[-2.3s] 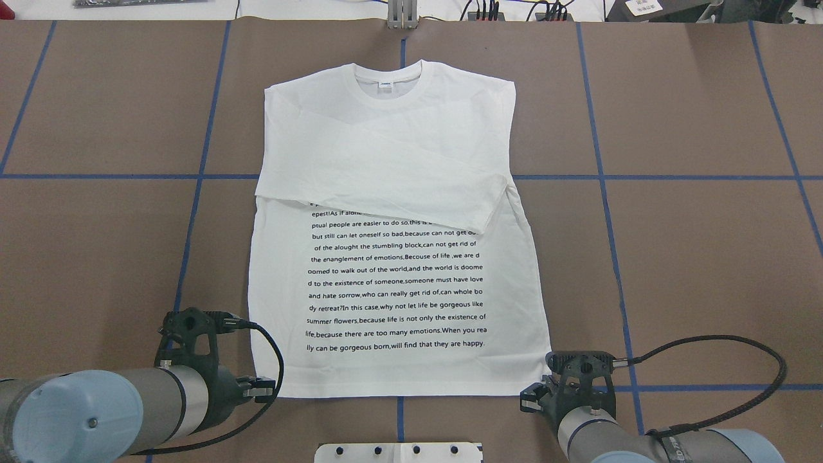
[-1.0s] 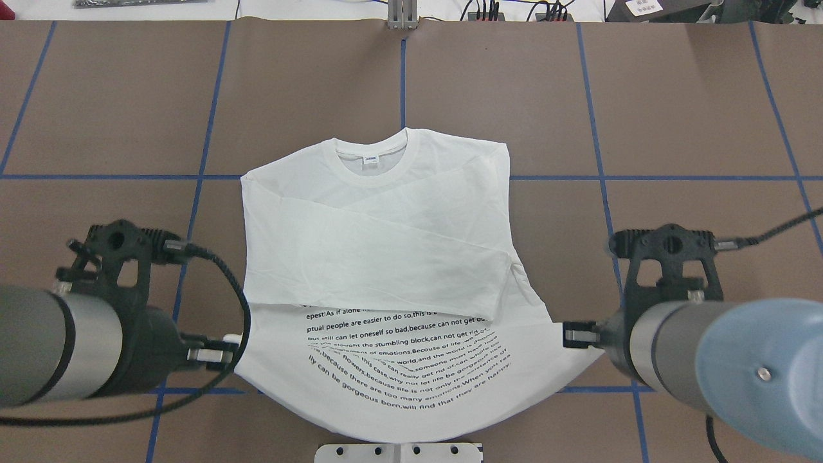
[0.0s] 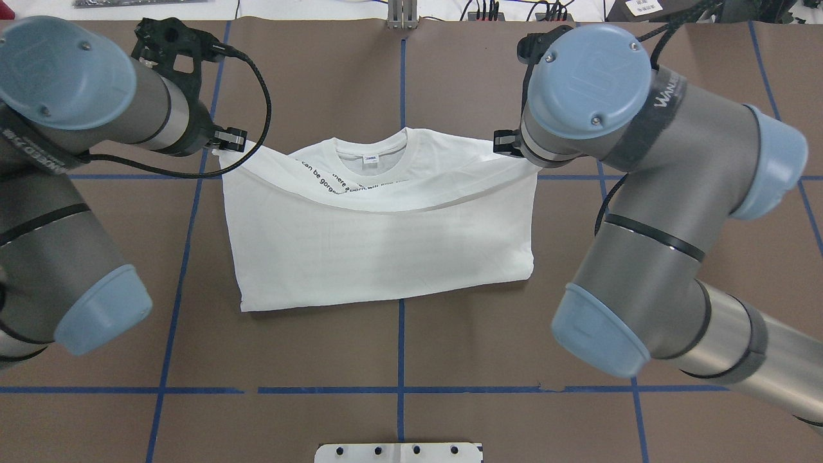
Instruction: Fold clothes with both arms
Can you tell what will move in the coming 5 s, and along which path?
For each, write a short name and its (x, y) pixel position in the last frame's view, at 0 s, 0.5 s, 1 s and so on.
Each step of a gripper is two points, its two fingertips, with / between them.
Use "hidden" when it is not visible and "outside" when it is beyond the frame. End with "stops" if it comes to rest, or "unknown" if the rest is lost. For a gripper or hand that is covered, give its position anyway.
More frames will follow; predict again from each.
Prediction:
white printed T-shirt: (381, 220) (382, 219) (382, 217) (382, 219) (382, 219) (382, 219) (382, 219) (382, 219) (376, 215) (355, 201) (328, 179)
robot's left gripper: (221, 142)/(222, 142) (241, 138)/(242, 138) (248, 135)/(255, 137) (222, 146)/(260, 159) (215, 231)/(261, 239) (237, 292)/(283, 296) (239, 300)/(282, 303) (247, 301)/(275, 303) (254, 295)/(256, 295) (199, 214)/(201, 214) (201, 109)/(203, 109)
robot's right gripper: (535, 154)/(537, 154) (515, 132)/(517, 132) (520, 122)/(523, 122) (505, 110)/(546, 108) (501, 110)/(552, 107) (496, 113)/(548, 110) (494, 115)/(546, 112) (494, 115)/(546, 112) (491, 116)/(544, 113) (488, 120)/(540, 117) (484, 125)/(536, 122)

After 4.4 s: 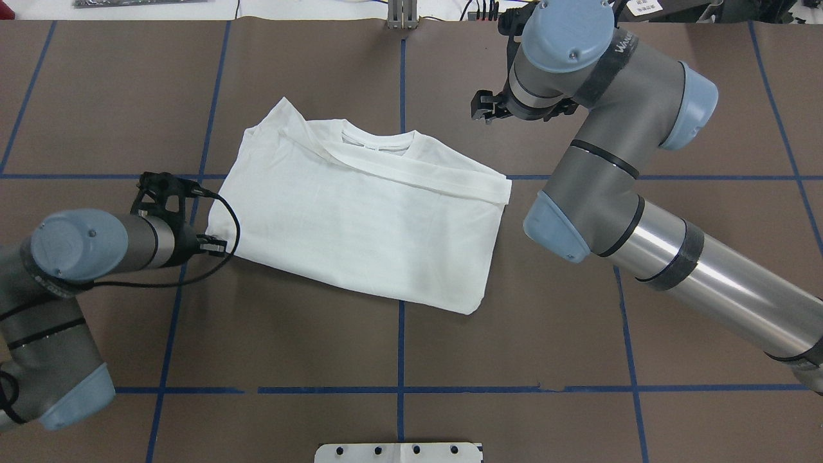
white printed T-shirt: (363, 207) (335, 185) (324, 168) (323, 161) (323, 161) (323, 161) (323, 161) (323, 161) (323, 161) (323, 161) (331, 166)
robot's left gripper: (217, 243)/(218, 244) (194, 132)/(195, 133) (227, 68)/(230, 69) (203, 67)/(233, 78) (182, 74)/(224, 88) stops
robot's right gripper: (489, 119)/(542, 116) (485, 123)/(537, 120) (471, 134)/(523, 133) (417, 162)/(466, 173) (388, 178)/(426, 193) (402, 189)/(429, 198) (410, 195)/(426, 200) (411, 198)/(425, 202) (411, 201)/(424, 204) stops

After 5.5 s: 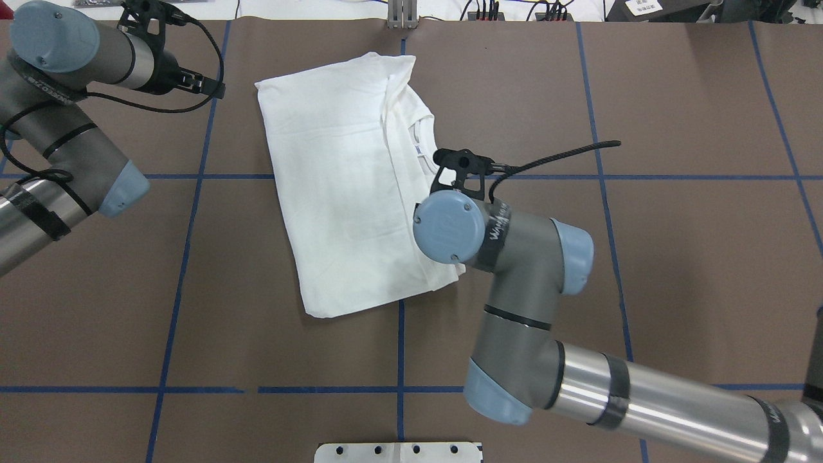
white printed T-shirt: (359, 185) (371, 198) (384, 211) (396, 224) stops
robot's right gripper: (450, 216)/(452, 217) (475, 271)/(477, 271) (468, 276)/(483, 279) (438, 209)/(487, 219) (414, 147)/(457, 158) (420, 138)/(460, 145) (438, 152)/(477, 151) (471, 143)/(510, 130) (495, 125)/(537, 107) (437, 154)/(482, 150) (415, 210)/(461, 208)

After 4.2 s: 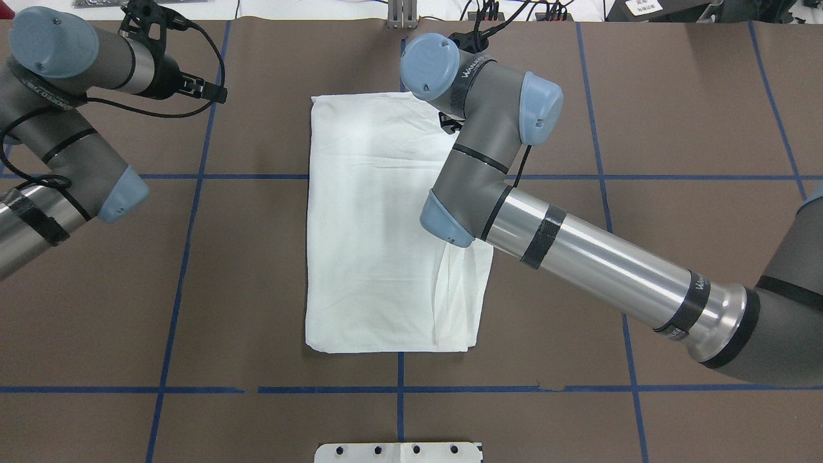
robot's left gripper: (183, 83)/(225, 97) (183, 83)/(225, 96) (183, 82)/(225, 96) (178, 86)/(220, 100) (177, 87)/(219, 101) (178, 87)/(220, 101) (196, 134)/(238, 144) (232, 238)/(277, 239) (276, 314)/(320, 305) (300, 328)/(335, 320) (301, 332)/(336, 324)
robot's right gripper: (471, 130)/(515, 117) (420, 180)/(466, 178) (417, 232)/(462, 230) (432, 262)/(476, 258) (486, 288)/(532, 282) (518, 283)/(568, 273) (509, 275)/(565, 267) (549, 284)/(598, 288) (562, 286)/(608, 294) (542, 283)/(589, 297) (532, 287)/(579, 301)

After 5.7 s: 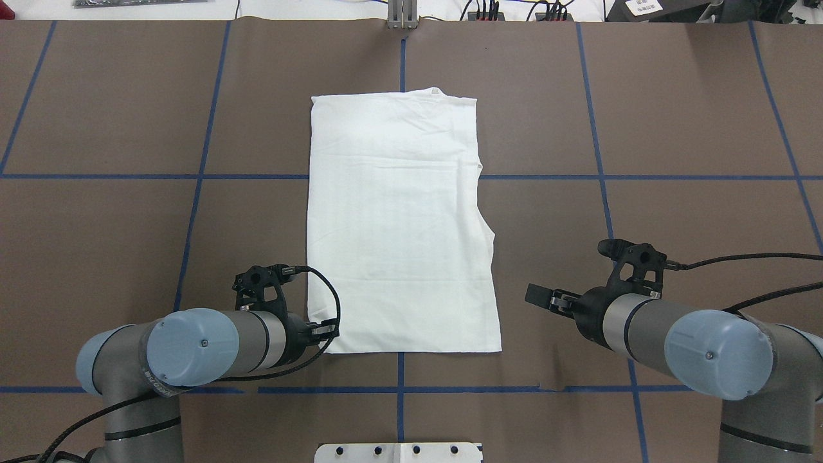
white printed T-shirt: (397, 224) (397, 224) (397, 224) (397, 224) (397, 224) (397, 224) (397, 224) (397, 224) (397, 249) (395, 280) (393, 267)
robot's left gripper: (317, 335)/(335, 331) (324, 332)/(329, 331) (327, 332)/(328, 331) (329, 331)/(330, 331) (328, 331)/(329, 331) (329, 330)/(330, 330) (328, 330)/(329, 329) (328, 329)/(329, 329) (325, 337)/(326, 337) (308, 355)/(309, 354) (309, 270)/(310, 270)
robot's right gripper: (530, 291)/(576, 305) (518, 296)/(563, 312) (463, 316)/(503, 344) (451, 321)/(483, 353) (449, 323)/(476, 354) (447, 324)/(472, 354) (447, 327)/(465, 350) (452, 333)/(453, 334) (466, 343)/(466, 344) (478, 361)/(479, 362) (461, 261)/(462, 262)

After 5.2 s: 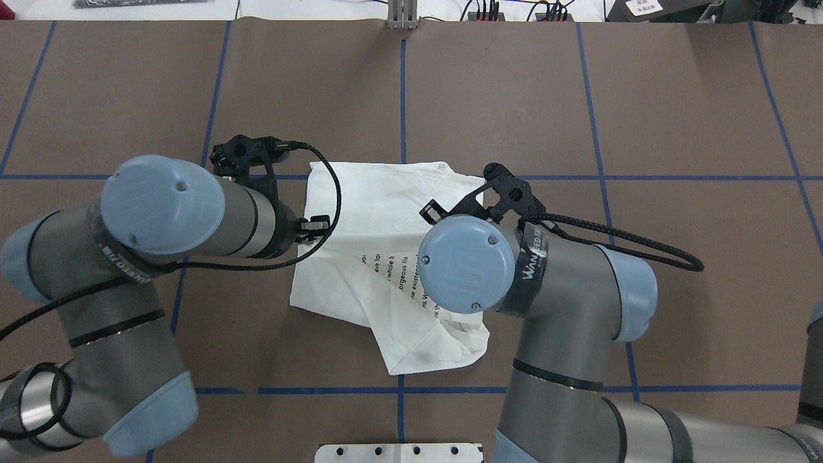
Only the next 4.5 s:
white printed T-shirt: (393, 257) (391, 240) (384, 220) (378, 205) (376, 200) stops
robot's left gripper: (308, 238)/(310, 238) (317, 189)/(318, 188) (317, 166)/(318, 166) (311, 130)/(312, 130) (282, 111)/(311, 114) (203, 81)/(245, 98) (187, 83)/(229, 101) (182, 86)/(225, 103) stops
robot's right gripper: (457, 234)/(458, 235) (447, 197)/(448, 197) (443, 180)/(443, 180) (440, 162)/(441, 163) (414, 138)/(440, 155) (367, 174)/(409, 197) (348, 236)/(393, 245) (350, 262)/(391, 265) (367, 259)/(381, 259) (387, 215)/(389, 215)

